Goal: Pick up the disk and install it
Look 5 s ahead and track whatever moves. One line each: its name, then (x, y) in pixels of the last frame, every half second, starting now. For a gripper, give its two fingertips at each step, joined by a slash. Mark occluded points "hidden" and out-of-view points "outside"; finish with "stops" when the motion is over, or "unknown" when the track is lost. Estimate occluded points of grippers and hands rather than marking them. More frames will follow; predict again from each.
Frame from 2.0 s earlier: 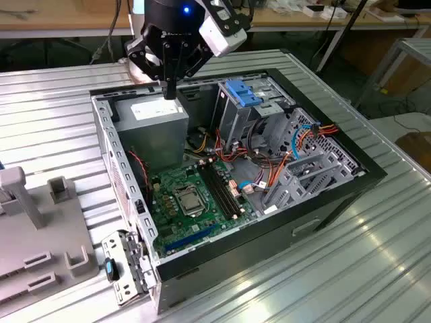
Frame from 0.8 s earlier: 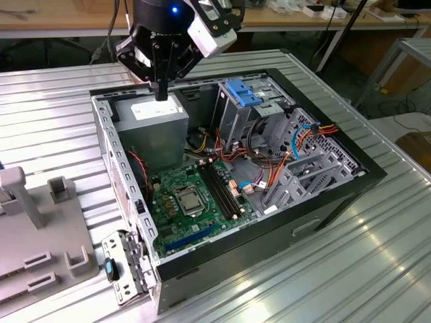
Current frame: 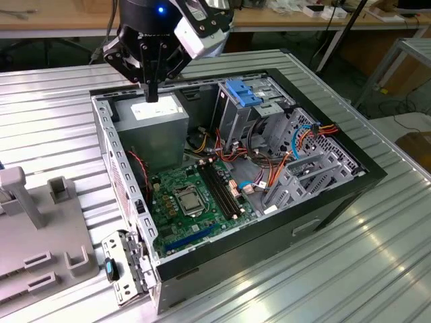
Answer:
gripper: (155, 100)/(155, 100) (151, 101)/(150, 101) (146, 101)/(146, 101) (141, 102)/(140, 102) (136, 103)/(136, 103) (129, 104)/(129, 104) (114, 106)/(114, 106) (103, 107)/(102, 107) (91, 109)/(90, 109) (76, 111)/(76, 111) (65, 113)/(65, 113)

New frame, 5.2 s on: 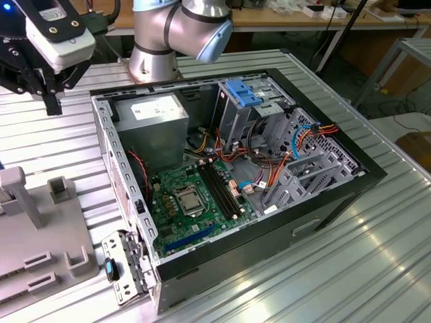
gripper: (60, 113)/(60, 113) (43, 112)/(43, 112) (28, 114)/(27, 114) (9, 116)/(8, 116) outside outside outside outside outside stops

